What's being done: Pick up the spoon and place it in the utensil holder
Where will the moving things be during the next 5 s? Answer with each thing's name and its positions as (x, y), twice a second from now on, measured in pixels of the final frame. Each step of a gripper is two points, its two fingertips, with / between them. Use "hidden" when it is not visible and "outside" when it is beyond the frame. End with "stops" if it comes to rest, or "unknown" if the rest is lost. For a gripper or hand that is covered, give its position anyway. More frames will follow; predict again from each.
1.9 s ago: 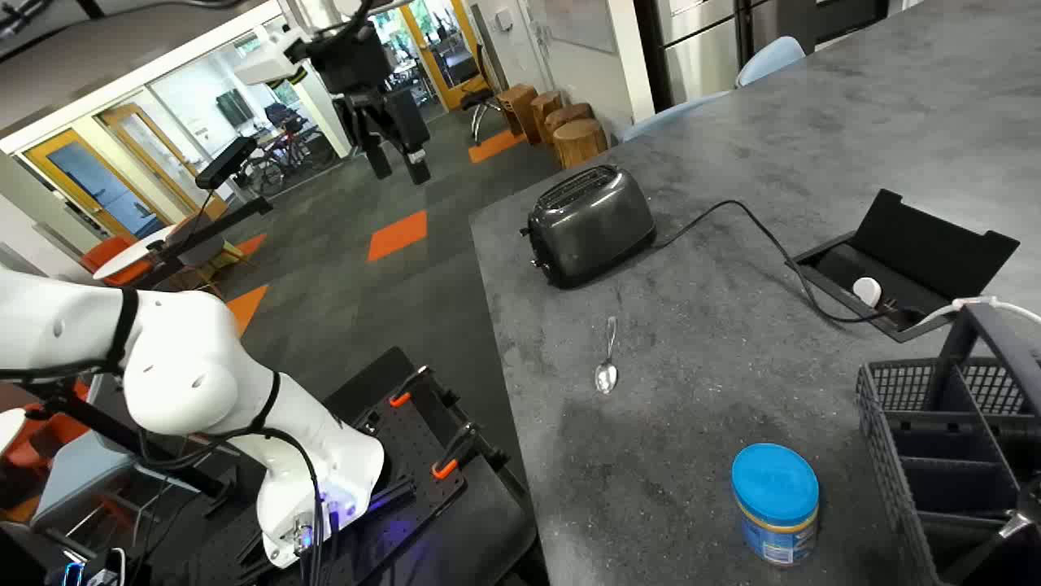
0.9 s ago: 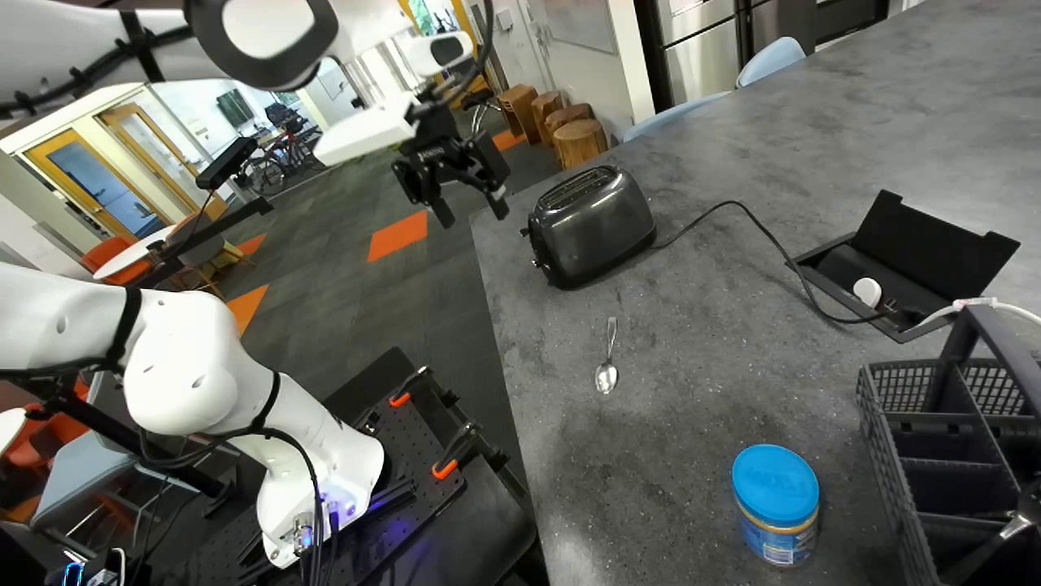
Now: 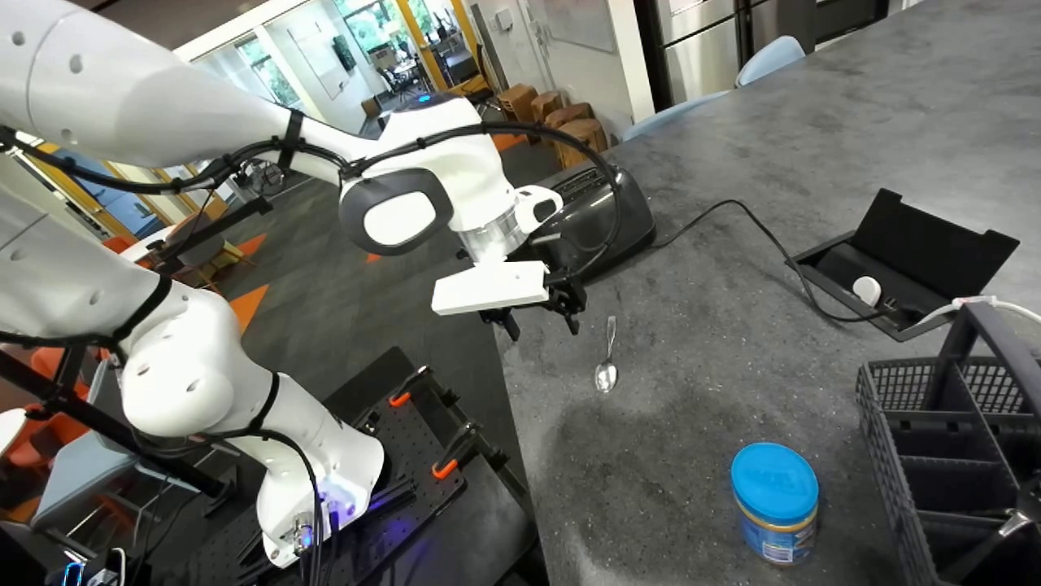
metal spoon: (607, 358) (607, 358) (607, 358) (607, 358) (607, 358) (609, 358) (614, 358) (615, 354) (616, 348) (620, 329) (625, 308)
gripper: (574, 329)/(520, 336) (577, 326)/(524, 333) (599, 330)/(549, 339) (623, 346)/(572, 352) (626, 360)/(576, 366) (633, 367)/(583, 375) (632, 375)/(597, 381) (624, 375)/(617, 376) (626, 369)/(620, 370) (640, 340)/(634, 341) (638, 307)/(631, 310)

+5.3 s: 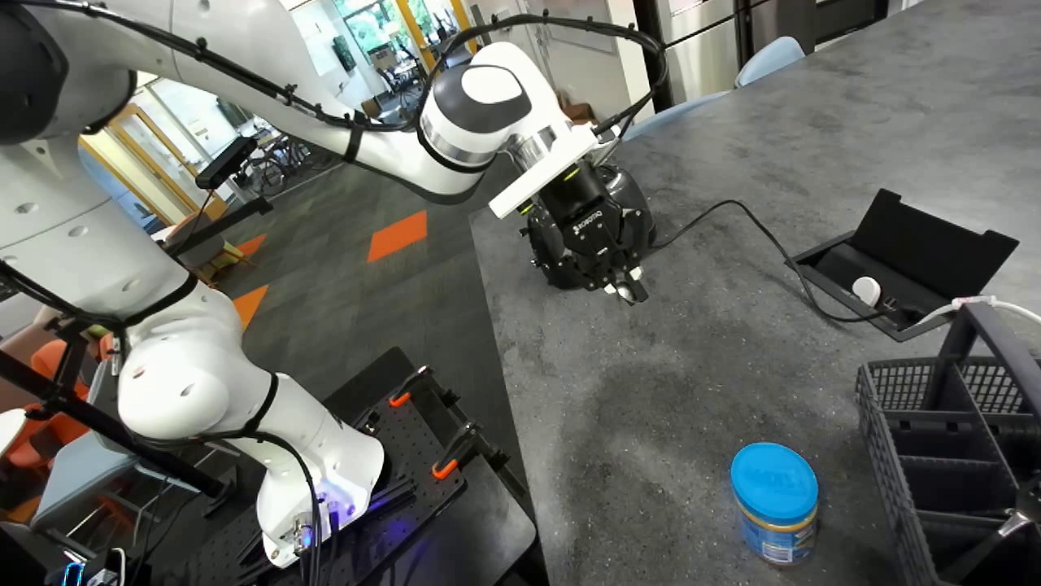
metal spoon: (628, 295) (675, 308) (680, 314) (737, 318) (821, 317) (874, 330) (900, 345) (911, 336) (903, 346) (915, 366) (966, 404)
gripper: (643, 299)/(635, 302) (698, 308)/(690, 314) (699, 313)/(691, 319) (764, 305)/(754, 313) (875, 264)/(866, 273) (933, 270)/(926, 278) (956, 298)/(948, 307) (964, 282)/(957, 291) (944, 306)/(938, 314) (936, 319)/(923, 336) (946, 283)/(900, 342)

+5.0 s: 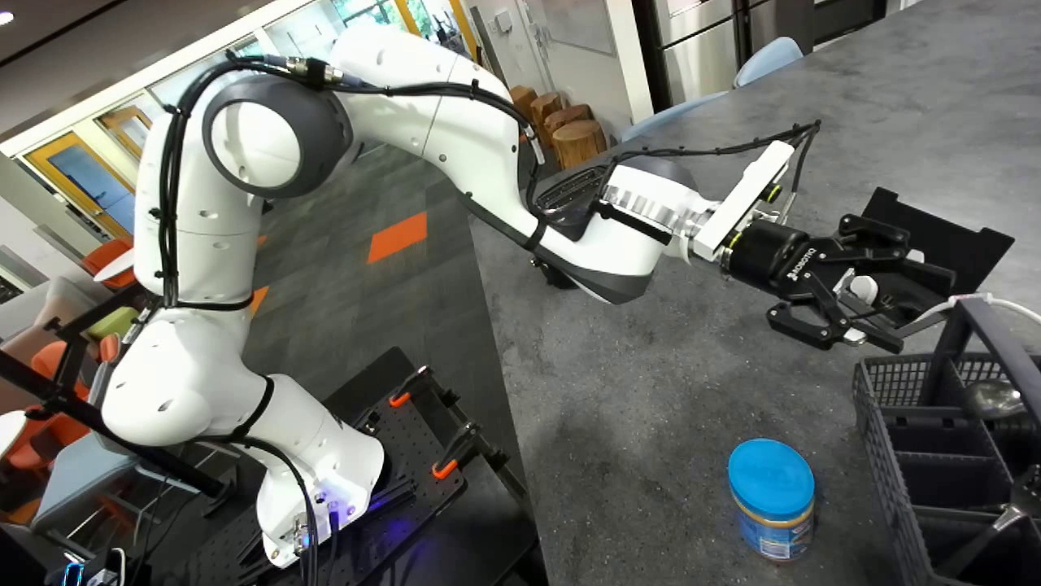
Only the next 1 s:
gripper: (946, 283)/(900, 342) (912, 237)/(833, 309) (844, 203)/(749, 266)

